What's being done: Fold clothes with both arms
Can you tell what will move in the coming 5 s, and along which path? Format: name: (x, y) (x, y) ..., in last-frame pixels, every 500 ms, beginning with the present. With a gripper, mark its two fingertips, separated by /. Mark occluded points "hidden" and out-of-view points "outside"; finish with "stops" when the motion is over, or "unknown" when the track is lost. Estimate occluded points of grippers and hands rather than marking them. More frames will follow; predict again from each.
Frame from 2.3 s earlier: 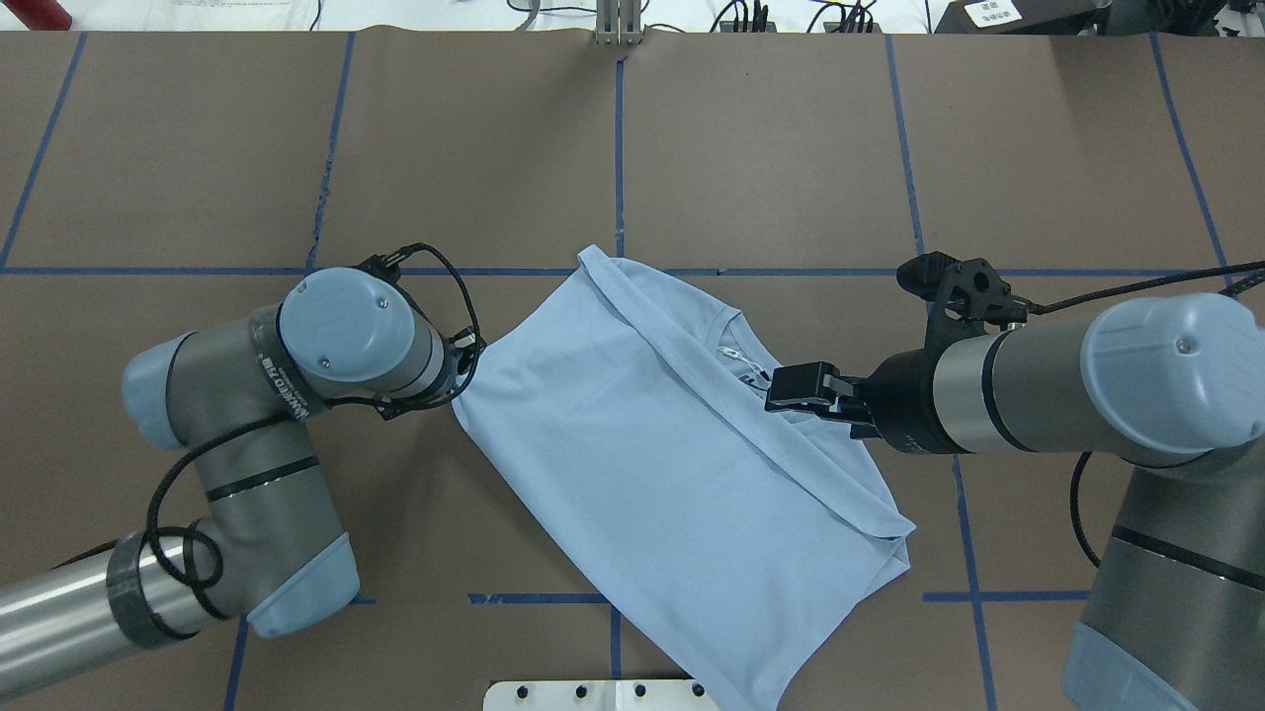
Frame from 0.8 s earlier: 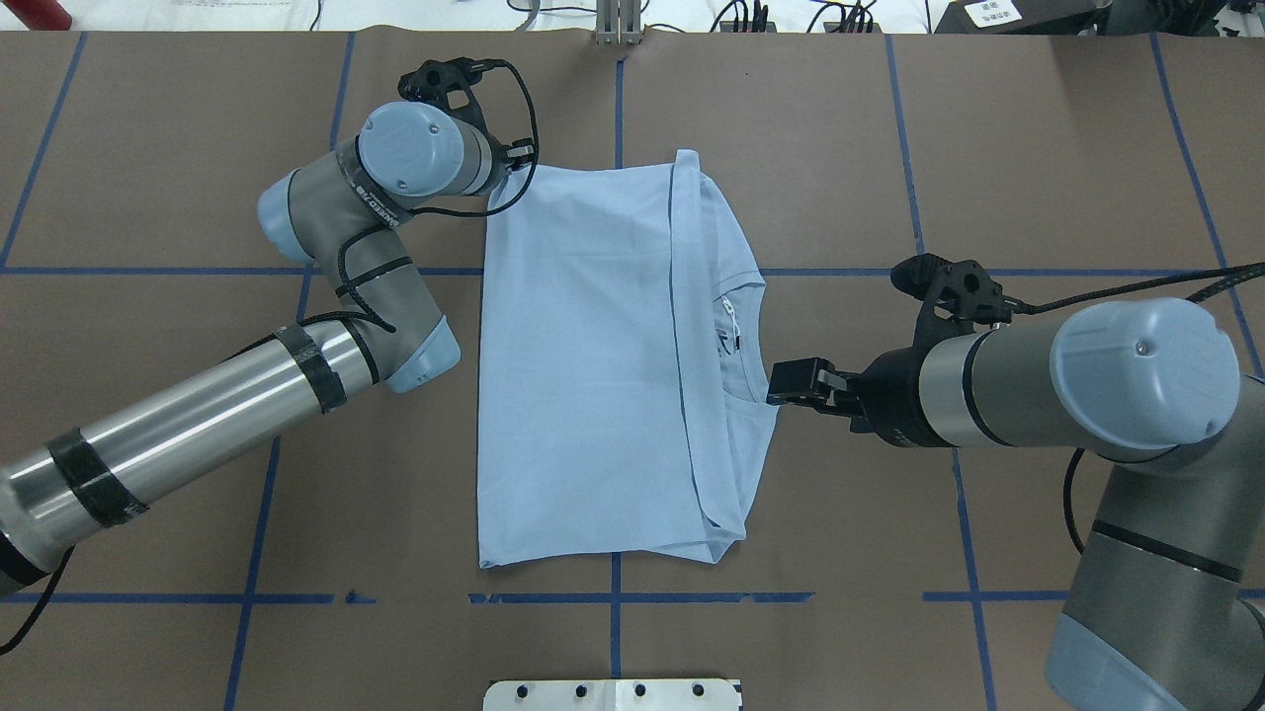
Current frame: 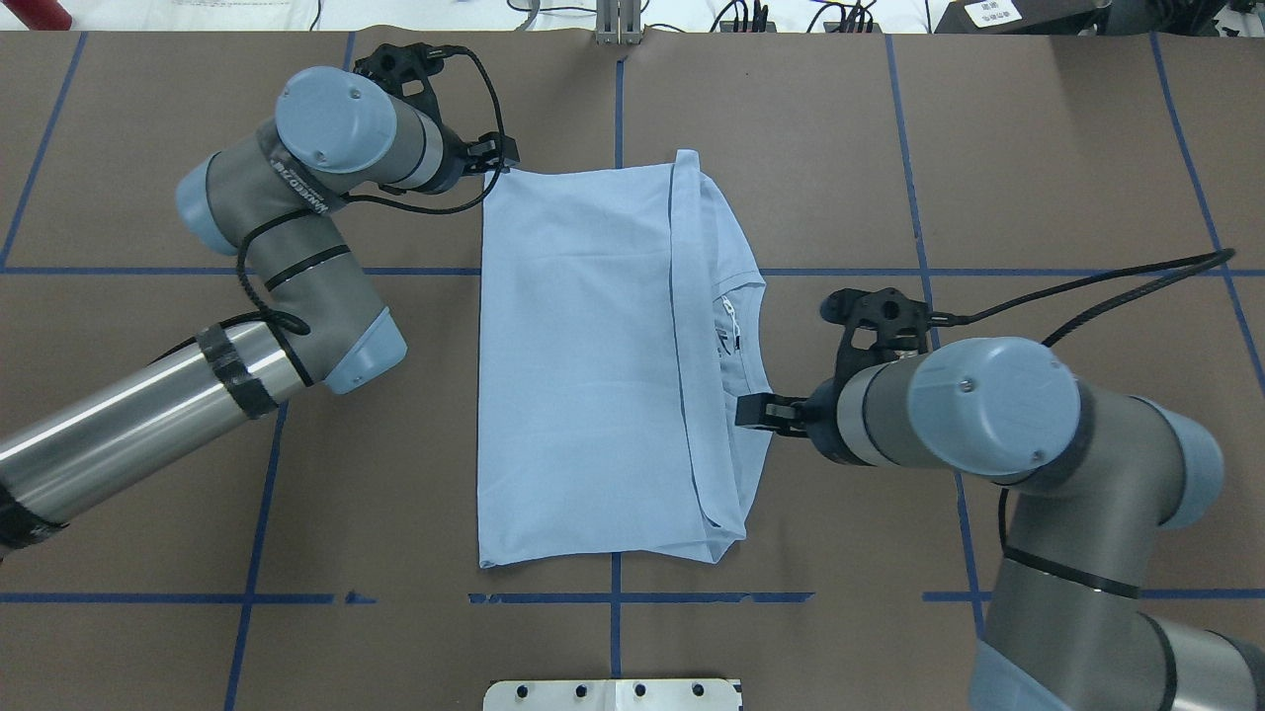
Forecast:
robot's left gripper: (438, 182)/(504, 165) (395, 220)/(471, 207) (385, 248)/(462, 235) stops
robot's right gripper: (754, 418)/(834, 431) (690, 459)/(770, 454) (679, 509)/(749, 488) (697, 505)/(727, 492) (703, 503)/(724, 492) (699, 504)/(720, 492) (689, 504)/(710, 492) (693, 509)/(714, 496) (699, 510)/(711, 503) (708, 490)/(708, 490) (739, 470)/(739, 470)

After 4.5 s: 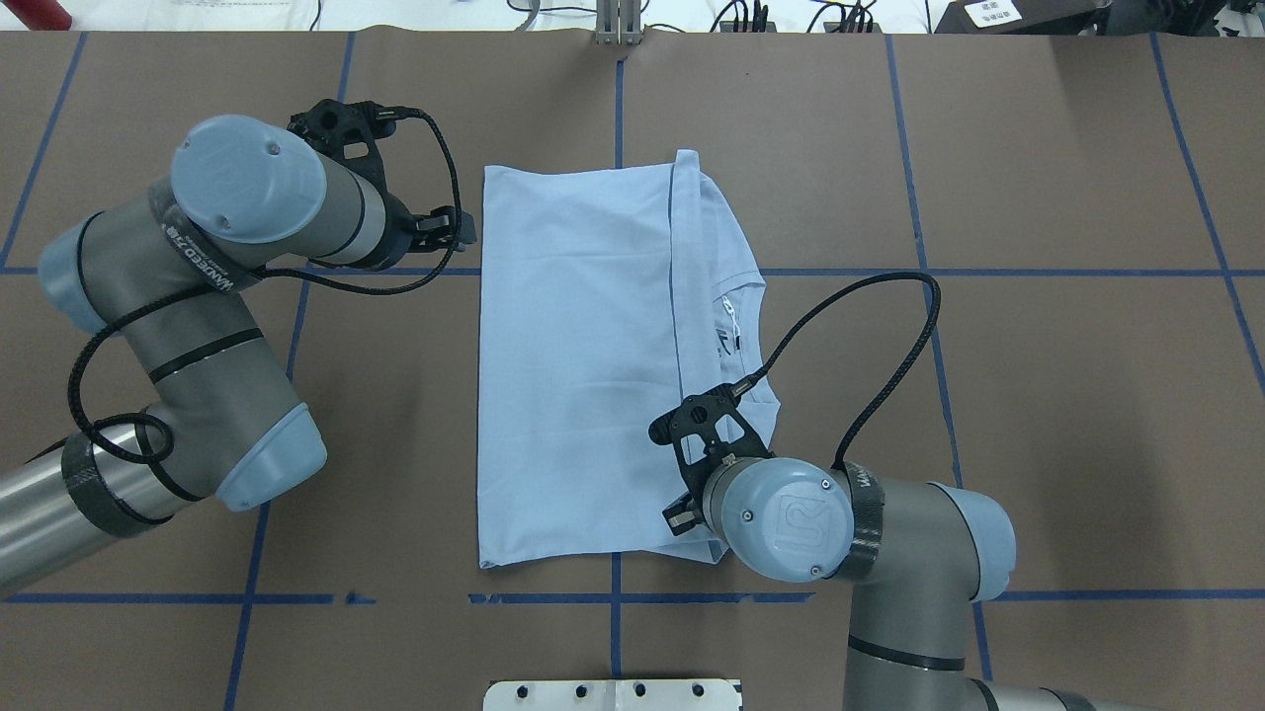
light blue T-shirt: (615, 361) (615, 361) (632, 372) (651, 385) (670, 397) stops
robot's right gripper: (709, 488)/(709, 488) (742, 469)/(742, 469) (812, 494)/(812, 494) (848, 526)/(877, 518) (752, 477)/(824, 459) (718, 435)/(788, 418) (732, 433)/(773, 423) (738, 442)/(768, 434) (749, 453)/(759, 450) (758, 449)/(758, 449) (791, 424)/(791, 424)

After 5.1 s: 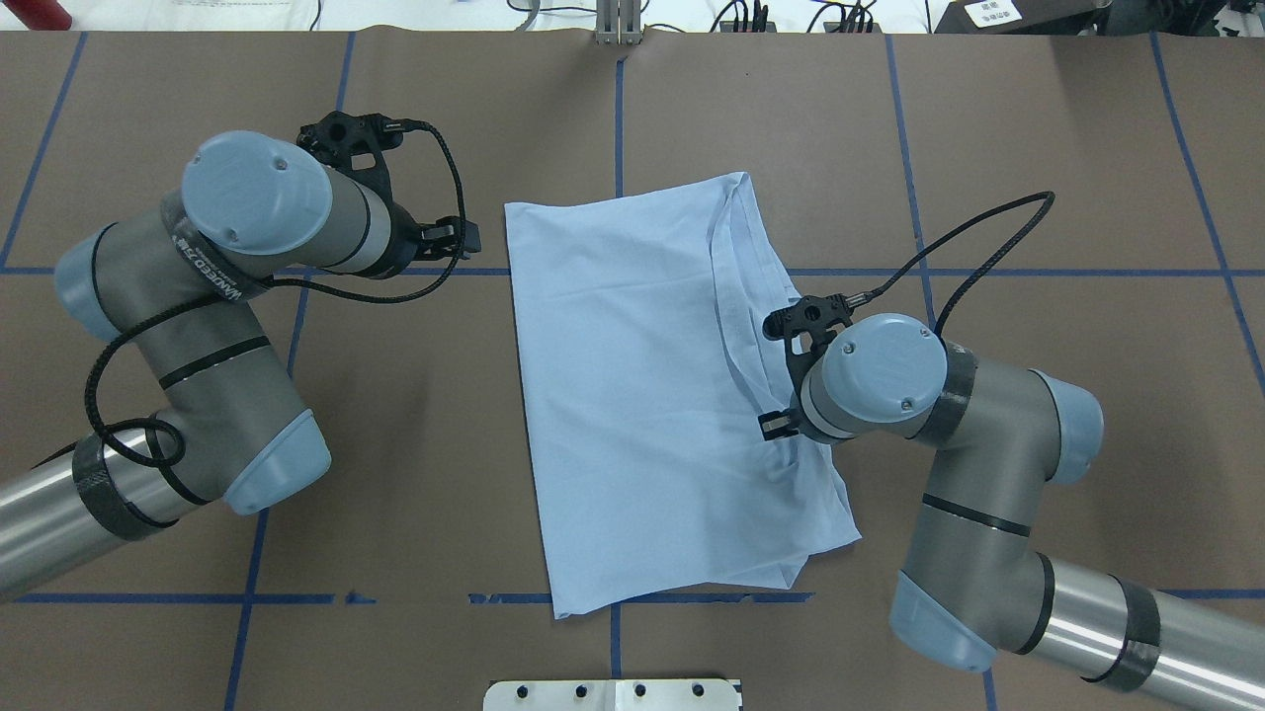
light blue T-shirt: (670, 397) (691, 404) stops
robot's left gripper: (388, 262)/(463, 250) (390, 263)/(465, 251) (394, 266)/(469, 255) (445, 291)/(516, 276) (490, 263)/(555, 249) (498, 223)/(561, 209) (504, 210)/(563, 198) (522, 207)/(559, 200) stops
robot's right gripper: (803, 425)/(803, 425) (874, 445)/(874, 445) (849, 440)/(892, 428) (785, 390)/(859, 371) (771, 364)/(847, 347) (771, 356)/(848, 341) (774, 349)/(851, 334) (777, 348)/(854, 333) stops

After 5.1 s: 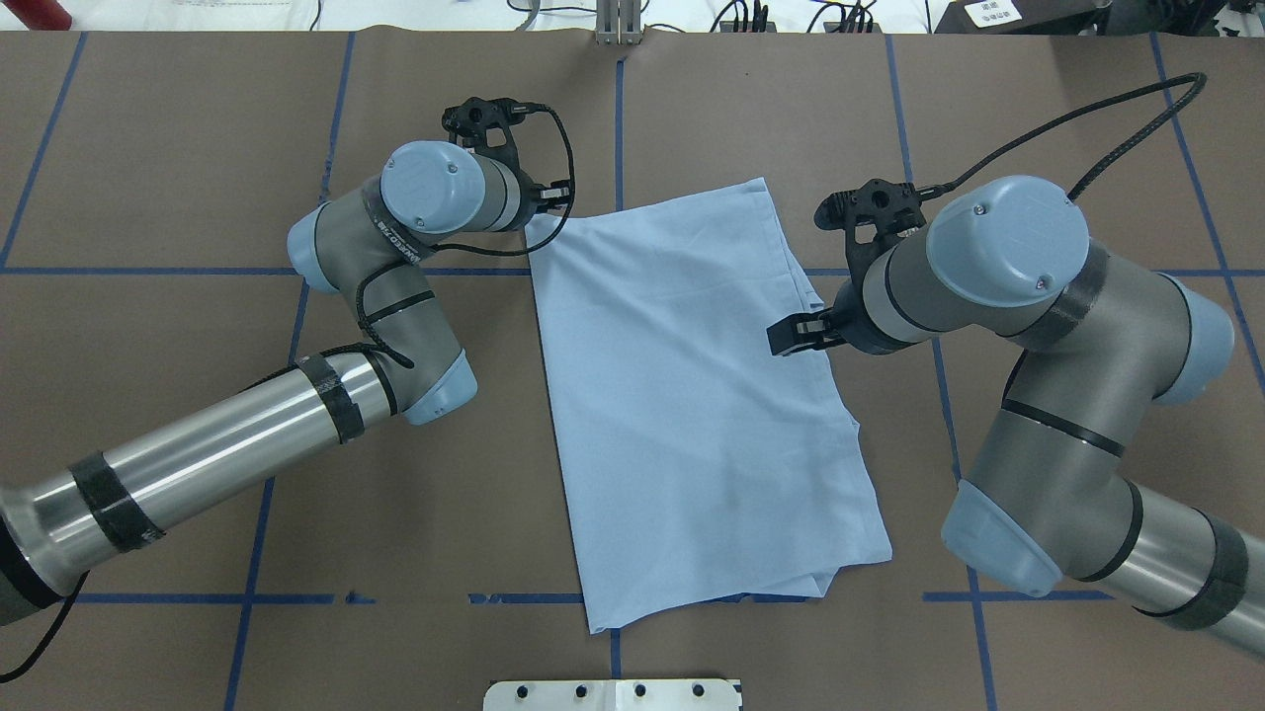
robot's left gripper: (524, 207)/(556, 202) (526, 210)/(556, 206) (544, 208)/(545, 208) (544, 187)/(544, 187) (522, 157)/(524, 156) (515, 174)/(557, 166) (467, 255)/(537, 237) (499, 380)/(565, 343) (545, 492)/(610, 450) (559, 548)/(626, 508) (568, 596)/(636, 558)
robot's right gripper: (785, 347)/(862, 333) (786, 347)/(862, 333) (787, 345)/(864, 332) (788, 344)/(866, 330) (791, 342)/(868, 329) (793, 344)/(871, 331) (798, 358)/(875, 346) (799, 364)/(877, 356) stops

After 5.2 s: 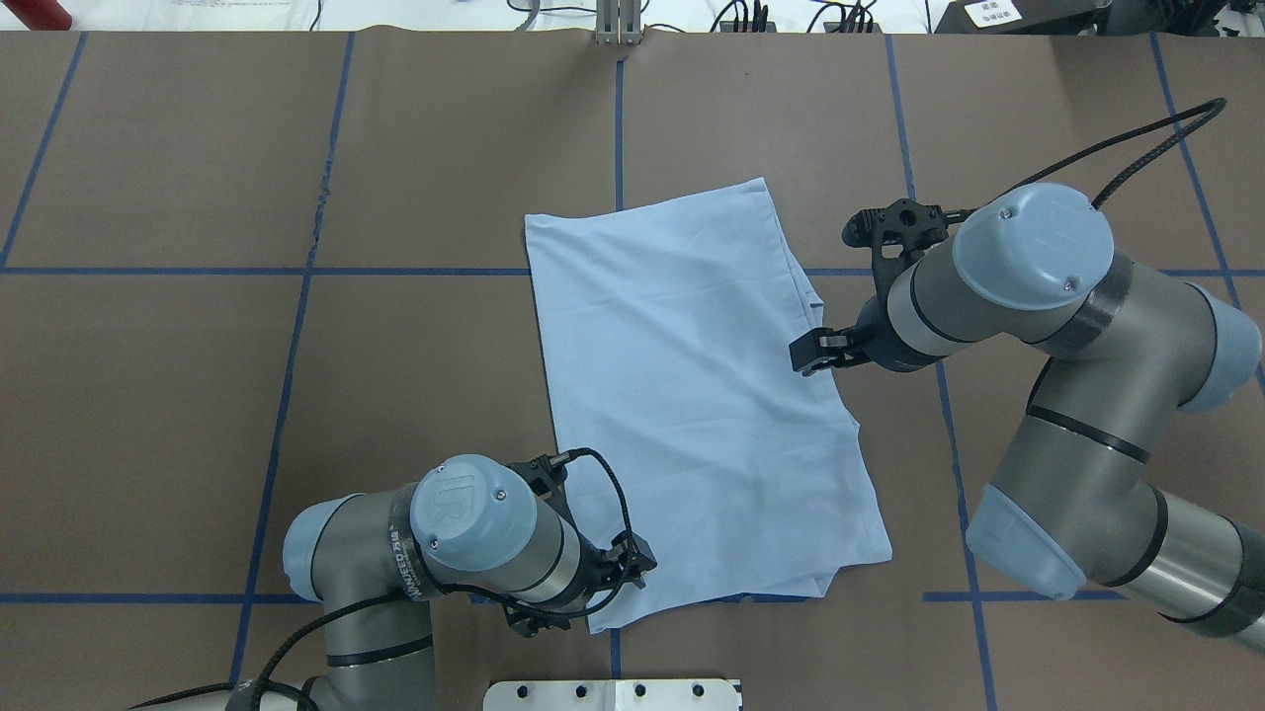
robot's left gripper: (570, 615)/(639, 578) (581, 637)/(641, 603) (590, 637)/(638, 609) (591, 638)/(637, 610) (603, 636)/(632, 619) (614, 630)/(625, 623) (610, 614)/(612, 613) (581, 610)/(582, 609) (565, 609)/(567, 608) stops
robot's right gripper: (806, 368)/(883, 360) (806, 368)/(883, 360) (806, 368)/(884, 360) (807, 367)/(884, 360) (809, 368)/(886, 360) (810, 369)/(887, 361) (810, 369)/(887, 361) (806, 371)/(883, 364) (780, 402)/(859, 408) (737, 475)/(814, 498) (729, 539)/(803, 574)

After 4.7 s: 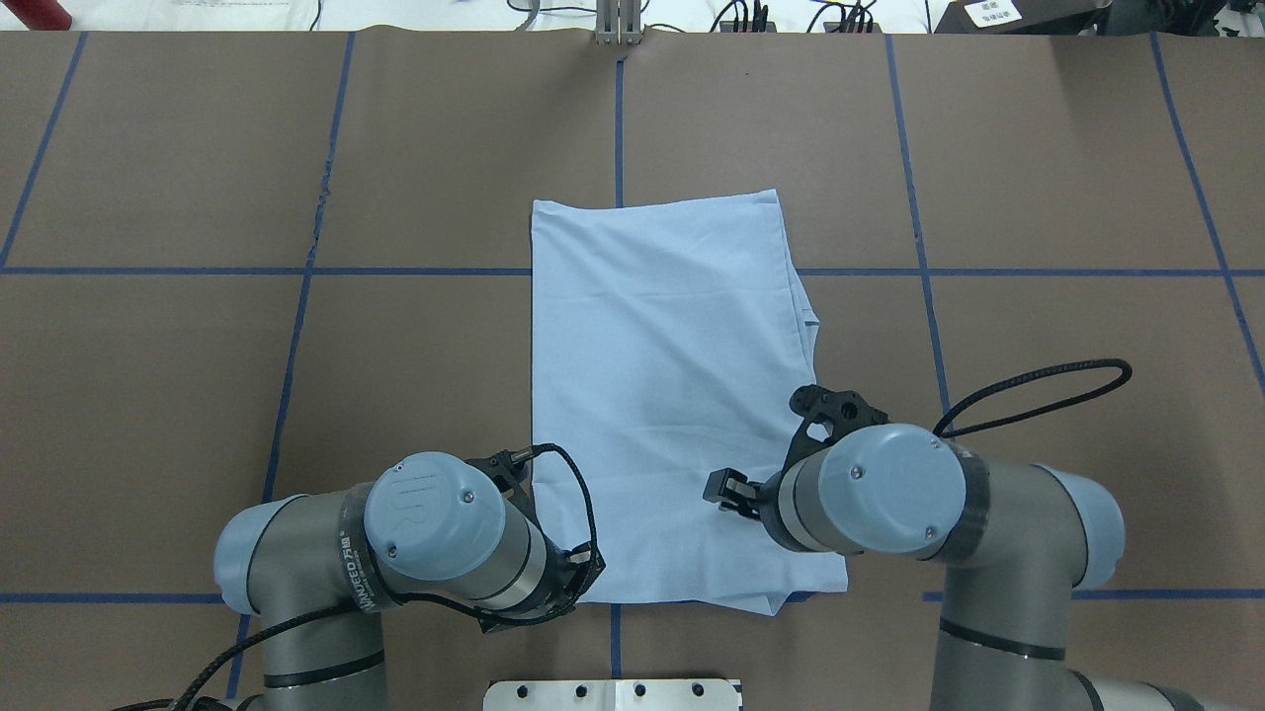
light blue T-shirt: (678, 403) (678, 403) (678, 403) (678, 403) (678, 403) (678, 403) (671, 412) (665, 410) (663, 392) (660, 374) (659, 343)
robot's left gripper: (566, 603)/(568, 602) (575, 605)/(576, 604) (580, 604)/(581, 604) (582, 604)/(584, 603) (584, 603)/(586, 603) (585, 602)/(586, 601) (572, 609)/(573, 608) (553, 626)/(555, 625) (558, 607)/(560, 606) (555, 454)/(557, 453) (560, 298)/(561, 298)
robot's right gripper: (728, 501)/(803, 531) (737, 549)/(810, 584) (745, 556)/(818, 590) (747, 562)/(817, 595) (770, 577)/(781, 582) (769, 576)/(771, 577) (761, 576)/(763, 577) (758, 595)/(760, 596) (756, 571)/(758, 572) (750, 421)/(752, 422) (749, 299)/(751, 300)

